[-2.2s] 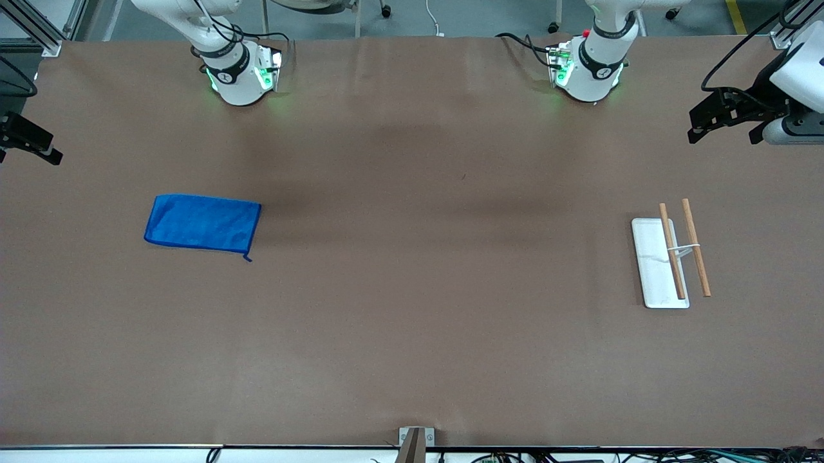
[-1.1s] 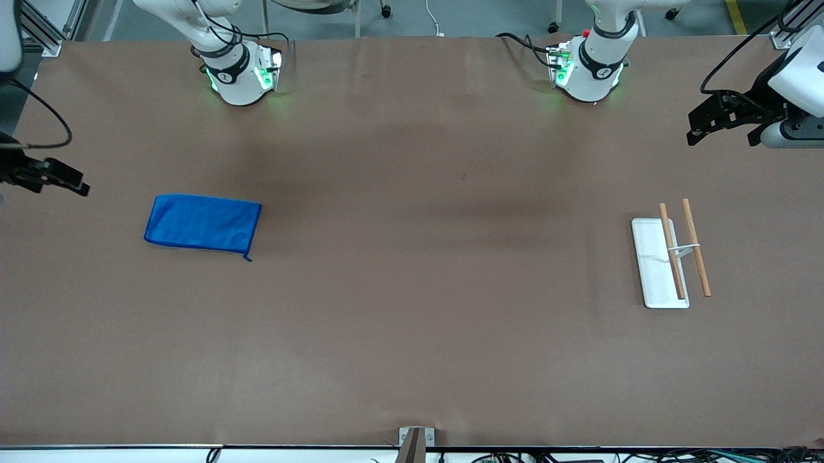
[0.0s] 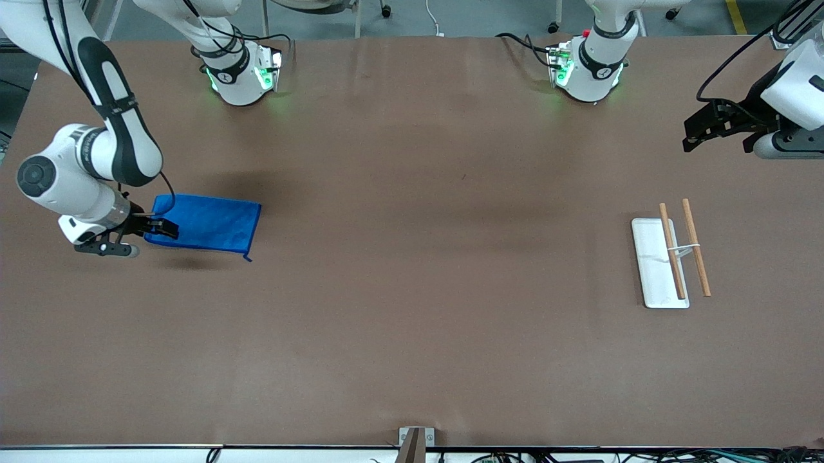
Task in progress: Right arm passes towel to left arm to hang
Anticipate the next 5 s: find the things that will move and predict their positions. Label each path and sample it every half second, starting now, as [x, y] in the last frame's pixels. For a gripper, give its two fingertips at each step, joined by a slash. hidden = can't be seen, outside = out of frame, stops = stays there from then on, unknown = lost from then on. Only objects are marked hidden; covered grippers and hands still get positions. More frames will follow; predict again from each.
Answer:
blue towel: [203, 224] [203, 224] [203, 224] [203, 225] [203, 227] [202, 230] [182, 240] [200, 242] [263, 232] [314, 208] [351, 178]
robot's left gripper: [686, 148]/[741, 148] [686, 148]/[741, 148] [686, 148]/[741, 148] [686, 148]/[741, 148] [687, 148]/[741, 148] [687, 148]/[742, 149] [683, 154]/[738, 155] [622, 162]/[669, 170] [535, 179]/[565, 199] [464, 194]/[475, 218] [426, 194]/[421, 212]
robot's right gripper: [142, 232]/[174, 235] [164, 232]/[194, 233] [177, 226]/[205, 227] [184, 226]/[207, 226] [194, 227]/[199, 227] [189, 230]/[194, 230] [160, 238]/[166, 239] [183, 240]/[188, 240] [254, 229]/[258, 228] [308, 203]/[310, 202] [347, 172]/[348, 170]

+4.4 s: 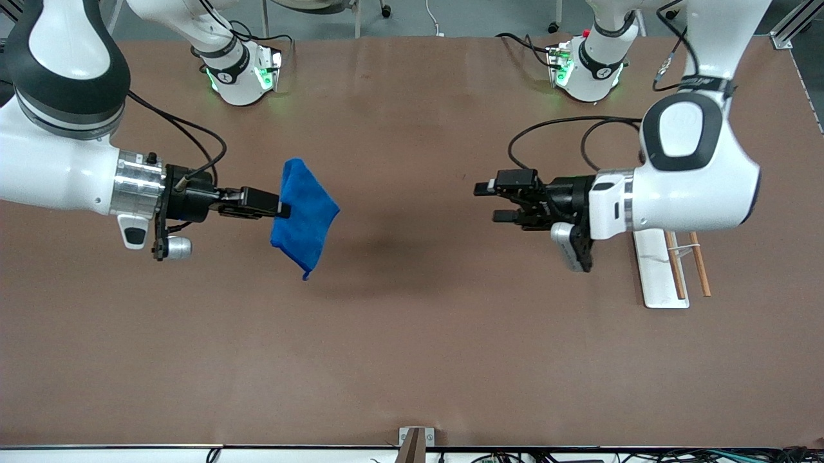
blue towel: [304, 216] [341, 187] [373, 166] [390, 164] [396, 167] [403, 170] [407, 187] [424, 214] [462, 243] [513, 258] [575, 266]
robot's left gripper: [475, 190]/[492, 215] [437, 197]/[435, 216] [393, 188]/[384, 201] [398, 183]/[386, 195] [426, 188]/[412, 199] [425, 194]/[418, 200] [431, 198]/[431, 199] [443, 204]/[443, 204] [466, 230]/[466, 230] [525, 248]/[525, 248] [583, 260]/[584, 259]
robot's right gripper: [292, 212]/[296, 211] [338, 181]/[339, 179] [374, 156]/[376, 154] [394, 154]/[395, 152] [394, 158]/[395, 156] [395, 161]/[397, 159] [395, 162]/[397, 160] [374, 176]/[381, 167] [286, 228]/[298, 225] [175, 249]/[194, 247] [109, 249]/[145, 249]

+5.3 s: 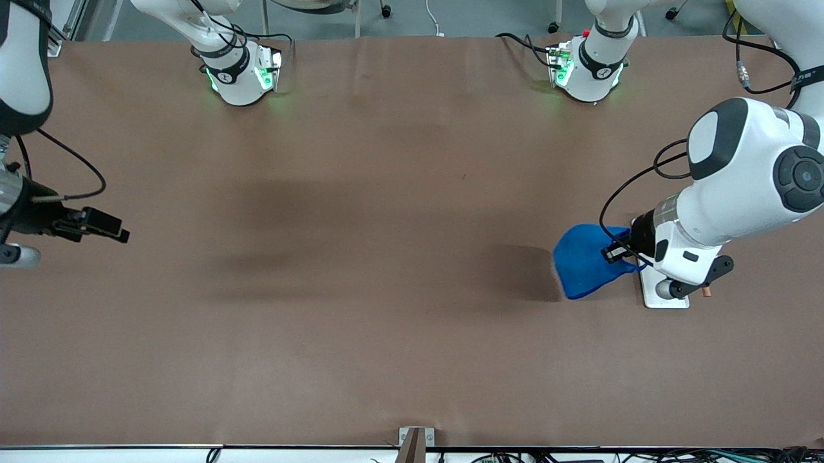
blue towel: [590, 260] [628, 251] [661, 246] [681, 246] [689, 244] [695, 246] [698, 247] [697, 247] [682, 248] [669, 248] [669, 248]
robot's left gripper: [604, 254]/[605, 254] [656, 248]/[657, 247] [691, 240]/[692, 240] [718, 235]/[719, 234] [736, 234]/[737, 233] [751, 241]/[752, 240] [758, 246]/[759, 246] [756, 249]/[757, 248] [746, 253]/[762, 248] [762, 262]/[799, 255] [762, 257]/[808, 254]
robot's right gripper: [83, 237]/[125, 238] [37, 192]/[86, 195] [19, 189]/[71, 193] [22, 180]/[72, 185] [20, 173]/[71, 177] [18, 172]/[69, 177] [22, 173]/[72, 177] [24, 174]/[74, 178] stops

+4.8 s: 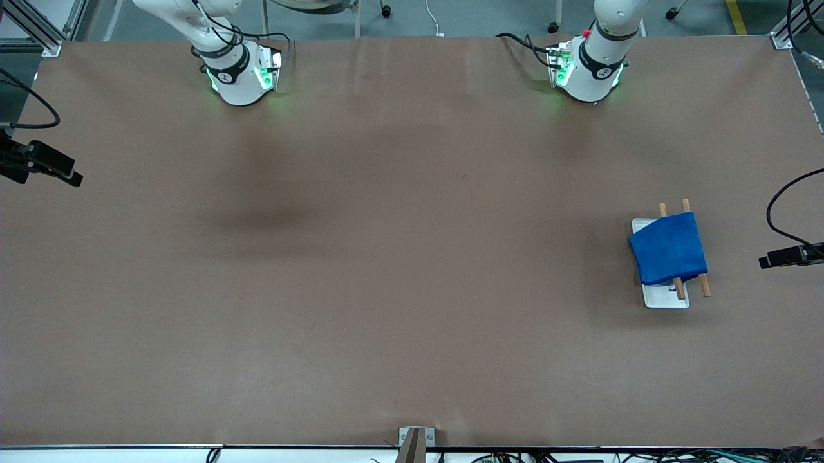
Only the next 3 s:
robot's left gripper: [763, 264]/[804, 260] [753, 240]/[805, 239] [732, 229]/[785, 232] [714, 214]/[769, 218] [696, 180]/[753, 183] [690, 145]/[747, 147] [690, 142]/[746, 143]
robot's right gripper: [28, 179]/[78, 182] [28, 179]/[78, 182] [28, 179]/[78, 182] [30, 179]/[79, 182] [31, 179]/[80, 182] [36, 180]/[85, 182] [52, 182]/[102, 182]

